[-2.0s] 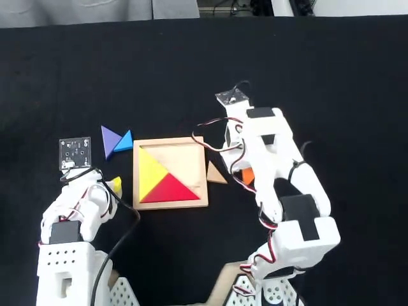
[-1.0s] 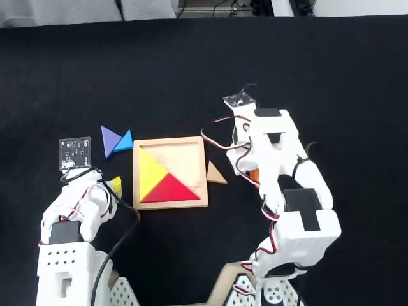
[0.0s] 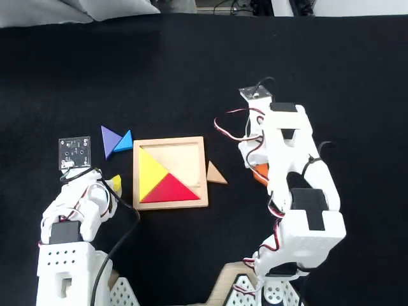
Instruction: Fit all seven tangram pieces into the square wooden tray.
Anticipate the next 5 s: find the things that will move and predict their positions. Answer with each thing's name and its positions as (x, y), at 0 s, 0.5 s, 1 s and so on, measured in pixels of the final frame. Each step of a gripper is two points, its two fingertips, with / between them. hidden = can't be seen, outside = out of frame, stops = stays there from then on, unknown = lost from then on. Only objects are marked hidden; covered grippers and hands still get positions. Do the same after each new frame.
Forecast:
orange parallelogram: (266, 177) (263, 178) (240, 174) (207, 171) (195, 176) (195, 180) (190, 176) (190, 175) (192, 180) stops
right gripper: (274, 167)/(254, 170) (270, 167)/(251, 170) (247, 164)/(228, 167) (214, 160)/(195, 162) (204, 166)/(185, 167) (203, 170)/(184, 172) (198, 162)/(178, 165) (193, 152)/(177, 159) (192, 151)/(176, 156) (211, 150)/(195, 154) (247, 159)/(232, 162)

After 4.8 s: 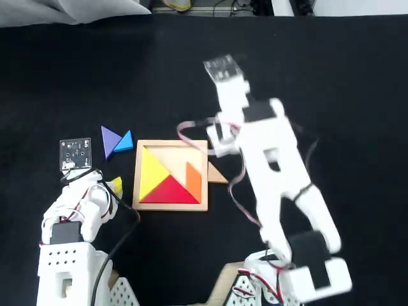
purple triangle: (110, 140) (110, 140) (110, 140) (110, 140) (110, 140) (107, 139) (102, 138) (100, 138) (100, 138) (99, 139) (93, 142)
small blue triangle: (126, 143) (126, 143) (126, 143) (126, 143) (126, 143) (124, 140) (117, 140) stops
left gripper: (86, 186)/(119, 178) (84, 186)/(118, 178) (87, 155)/(119, 154) (85, 137)/(115, 135) (90, 137)/(122, 132) (91, 138)/(125, 132) (85, 141)/(118, 133) (81, 143)/(114, 133) (82, 142)/(114, 132) (82, 142)/(112, 132) (82, 141)/(105, 134)
right gripper: (240, 149)/(224, 153) (258, 175)/(243, 177) stops

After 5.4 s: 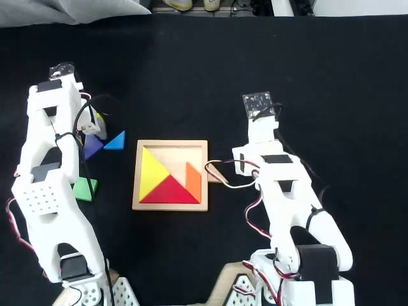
purple triangle: (91, 144) (91, 147) (90, 147) (104, 146) (140, 143) (181, 148) (193, 157) (197, 156) (197, 153) (196, 157) (196, 158)
left gripper: (81, 145)/(105, 138) (79, 148)/(112, 147) (81, 149)/(110, 148) (95, 146)/(121, 146) (128, 144)/(155, 141) (169, 150)/(192, 140) (181, 159)/(204, 147) (184, 159)/(207, 145) (185, 148)/(211, 131) (190, 144)/(216, 128) (192, 147)/(218, 129)
right gripper: (261, 176)/(246, 177) (261, 176)/(246, 177) (261, 176)/(246, 177) (261, 176)/(246, 177) (261, 176)/(246, 177) (276, 176)/(261, 176) (280, 176)/(265, 175) stops

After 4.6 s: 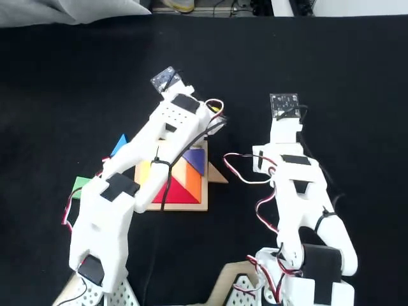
small tan triangle: (215, 175) (215, 175) (215, 175) (215, 175) (215, 175) (215, 175) hidden hidden hidden hidden (219, 162)
left gripper: (191, 144)/(217, 128) (192, 148)/(218, 129) (194, 151)/(220, 131) (192, 153)/(218, 132) (196, 158)/(220, 136) (197, 162)/(220, 140) (166, 167)/(191, 145) (120, 173)/(149, 152) (74, 180)/(107, 159) (80, 187)/(112, 164) (83, 187)/(116, 164)
right gripper: (280, 176)/(265, 175) (280, 176)/(265, 175) (280, 176)/(265, 175) (280, 176)/(265, 175) (284, 176)/(270, 175) (288, 176)/(273, 175) (275, 177)/(260, 178) (255, 179)/(238, 184) (234, 181)/(217, 190) (227, 173)/(209, 184) (237, 164)/(220, 174)

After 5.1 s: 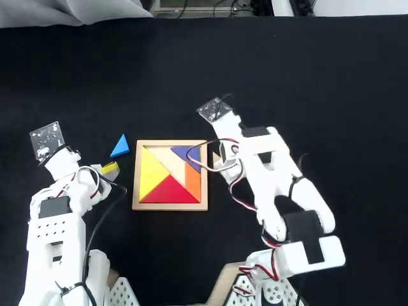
small tan triangle: (219, 162) hidden hidden hidden hidden hidden hidden hidden hidden hidden (177, 175)
right gripper: (240, 163)/(222, 171) (228, 166)/(211, 176) (222, 164)/(207, 173) (221, 164)/(207, 173) (223, 162)/(209, 171) (222, 163)/(208, 173) (220, 165)/(207, 175) (218, 167)/(205, 177) (210, 168)/(196, 178) (195, 170)/(180, 176) (182, 171)/(166, 174)

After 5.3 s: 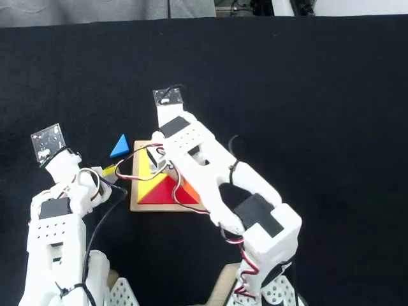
green square: hidden hidden hidden hidden (84, 189) (84, 189) (84, 189) (84, 189) (81, 190) (103, 181) (140, 167)
left gripper: (84, 188)/(117, 167) (84, 188)/(117, 167) (84, 188)/(117, 167) (78, 189)/(111, 168) (63, 192)/(94, 170) (62, 191)/(96, 176) (65, 189)/(102, 183) (68, 188)/(108, 190) (68, 188)/(99, 190) (91, 179)/(116, 182) (128, 163)/(152, 169)
right gripper: (181, 170)/(165, 172) (179, 165)/(163, 169) (179, 157)/(163, 161) (188, 160)/(172, 165) (197, 164)/(181, 170) (215, 166)/(198, 171) (235, 167)/(218, 170) (255, 167)/(238, 170) (259, 167)/(242, 169) (261, 167)/(244, 168) (263, 166)/(246, 168)

